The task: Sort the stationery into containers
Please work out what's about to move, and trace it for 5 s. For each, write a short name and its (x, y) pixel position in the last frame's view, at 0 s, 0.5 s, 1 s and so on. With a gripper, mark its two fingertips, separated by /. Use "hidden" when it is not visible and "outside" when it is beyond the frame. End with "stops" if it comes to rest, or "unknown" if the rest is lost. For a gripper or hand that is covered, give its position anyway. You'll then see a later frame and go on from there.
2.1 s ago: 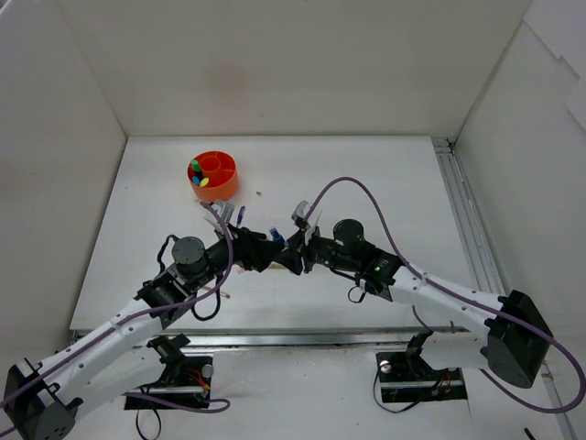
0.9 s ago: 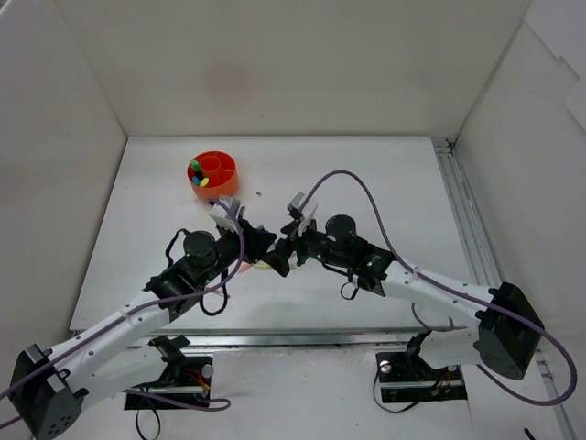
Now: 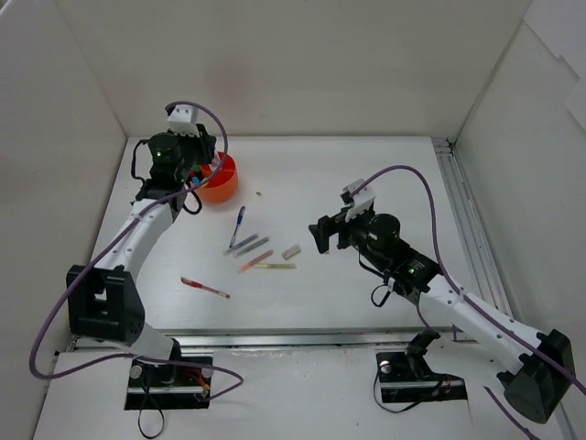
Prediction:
red pen: (204, 287) (204, 287) (204, 287) (204, 287) (204, 287) (204, 287) (204, 287) (204, 287) (204, 287) (206, 284) (209, 256)
robot's left gripper: (207, 137)/(211, 138) (204, 131)/(209, 131) (203, 133)/(207, 133) (198, 141)/(213, 142) (178, 136)/(209, 134) (160, 243)/(187, 225) (161, 280)/(186, 257) (180, 297)/(199, 273) (186, 293)/(199, 275) (191, 283)/(196, 278) (194, 267)/(195, 266)
robot's right gripper: (311, 225)/(339, 210) (335, 223)/(366, 212) (353, 218)/(386, 209) (355, 218)/(387, 209) (339, 229)/(368, 216) (253, 276)/(267, 250) (251, 285)/(267, 259) (279, 268)/(303, 248) (290, 260)/(317, 244) (301, 256)/(329, 242) (317, 251)/(347, 239)

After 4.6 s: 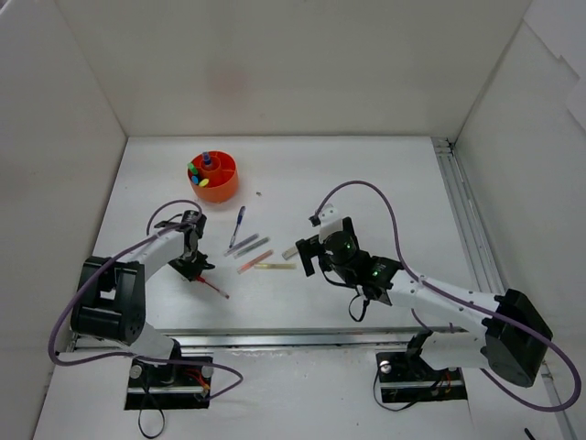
red pen: (207, 283) (210, 250) (210, 198) (219, 155) (225, 155) (221, 161) (222, 169) (228, 176) hidden (228, 176) hidden
robot's left gripper: (194, 279)/(195, 277) (195, 250)/(196, 250) (215, 176)/(216, 176) (226, 137)/(227, 138) (238, 146)/(238, 147) (227, 146)/(227, 146) (221, 154)/(227, 157) (216, 149)/(242, 161) (230, 199)/(256, 209) (228, 213)/(252, 219) (236, 219)/(245, 221)
robot's right gripper: (304, 255)/(332, 241) (319, 250)/(349, 238) (322, 245)/(352, 232) (324, 242)/(354, 227) (321, 233)/(350, 219) (319, 231)/(348, 217) (317, 231)/(345, 217) (316, 230)/(344, 216) (335, 238)/(365, 228) (344, 244)/(375, 235) (347, 243)/(378, 235)

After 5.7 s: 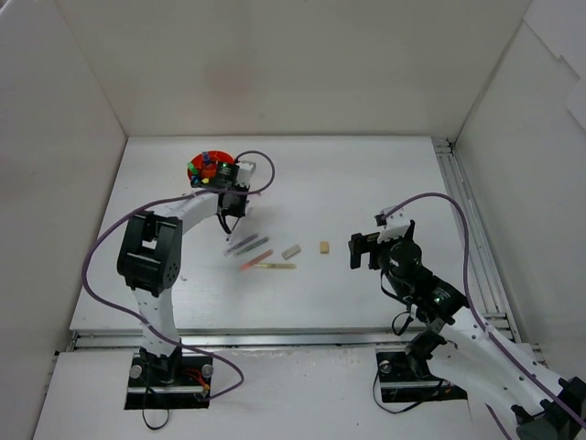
blue pen: (237, 221) (234, 173) (227, 158) (229, 154) (229, 157) (229, 163) (228, 169) stops
robot's left gripper: (242, 213)/(243, 213) (241, 162)/(241, 162) (227, 147)/(227, 147) (233, 143)/(233, 143) (235, 143)/(235, 143) (233, 152)/(234, 152) (227, 158)/(233, 162) (216, 145)/(241, 157) (185, 195)/(219, 187) (163, 233)/(197, 220) (157, 244)/(189, 229)
robot's right gripper: (350, 242)/(382, 234) (349, 243)/(381, 234) (345, 239)/(376, 228) (341, 235)/(373, 223) (341, 232)/(372, 220) (337, 231)/(368, 218) (337, 229)/(368, 217) (332, 233)/(361, 219) (299, 265)/(322, 244) (264, 283)/(277, 257) (265, 289)/(275, 265)

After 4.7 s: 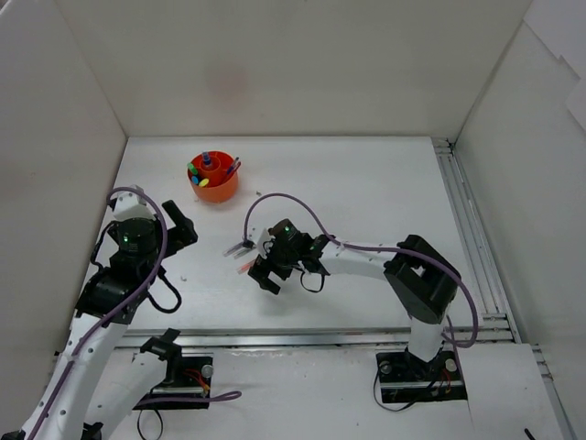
yellow highlighter: hidden hidden (277, 281) (276, 269) (270, 251) (265, 242) (241, 199) (215, 143) (224, 134) (223, 150) (223, 161)
robot's left gripper: (157, 236)/(191, 222) (158, 247)/(190, 232) (172, 242)/(205, 232) (213, 240)/(241, 240) (240, 234)/(264, 235) (263, 231)/(264, 231) (237, 193)/(239, 193) (209, 129)/(210, 129) (225, 122)/(226, 122) (222, 135)/(224, 135) (219, 142)/(230, 143)
robot's right gripper: (262, 286)/(273, 260) (266, 289)/(276, 267) (277, 280)/(278, 279) (275, 266)/(276, 265) (264, 251)/(265, 250) (266, 248)/(267, 247) (260, 248)/(285, 225) (300, 223)/(330, 208) (314, 220)/(343, 208) stops

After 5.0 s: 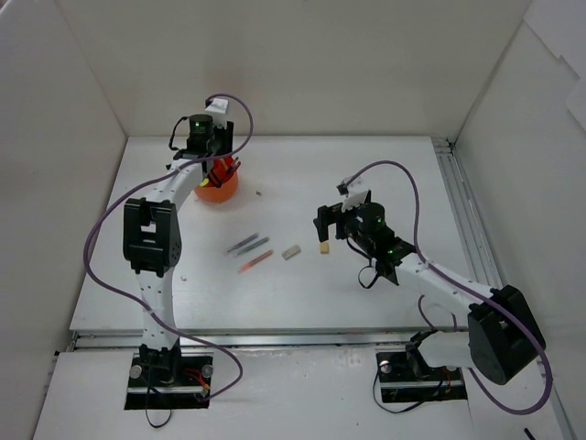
orange highlighter: (255, 261) (255, 261) (255, 261) (256, 265) (259, 277) (258, 258) (255, 243) (246, 229) (223, 178) (220, 134) (221, 137)
robot's left gripper: (219, 142)/(229, 143) (204, 135)/(231, 137) (193, 220)/(224, 218) (180, 228)/(212, 223) (173, 233)/(206, 226) (199, 236)/(228, 232) (223, 233)/(246, 230) (247, 229)/(247, 229) (222, 181)/(224, 181) (217, 113)/(218, 113) (222, 125)/(224, 125)
robot's right gripper: (315, 220)/(343, 210) (276, 242)/(294, 218) (256, 271)/(265, 245) (254, 273)/(261, 255) (261, 282)/(262, 280) (266, 259)/(267, 257) (259, 248)/(260, 246) (254, 250)/(255, 249) (263, 249)/(289, 226) (300, 229)/(330, 213) (308, 225)/(337, 213)

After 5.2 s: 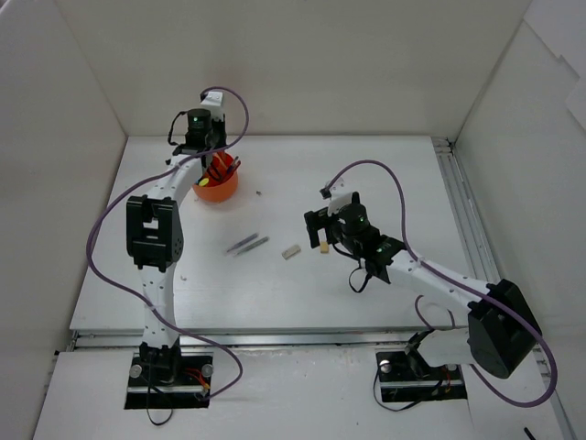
orange highlighter: (221, 144) (220, 154) stops
purple highlighter: (241, 244) (241, 244) (241, 244) (241, 244) (241, 244) (241, 244) (241, 244) (241, 243) (242, 235) (234, 220) (233, 213)
robot's left gripper: (222, 135)/(224, 135) (218, 140)/(219, 140) (213, 140)/(229, 138) (199, 133)/(229, 128) (223, 258)/(251, 247) (236, 252)/(258, 231) (228, 254)/(247, 232) (232, 248)/(249, 227) (240, 240)/(254, 224) (228, 235)/(240, 215) (231, 229)/(242, 206)
robot's right gripper: (308, 227)/(337, 215) (308, 229)/(335, 217) (309, 226)/(337, 215) (312, 231)/(340, 218) (318, 249)/(345, 235) (322, 252)/(350, 238) (328, 252)/(357, 238) (328, 251)/(357, 238) (330, 252)/(360, 239) stops

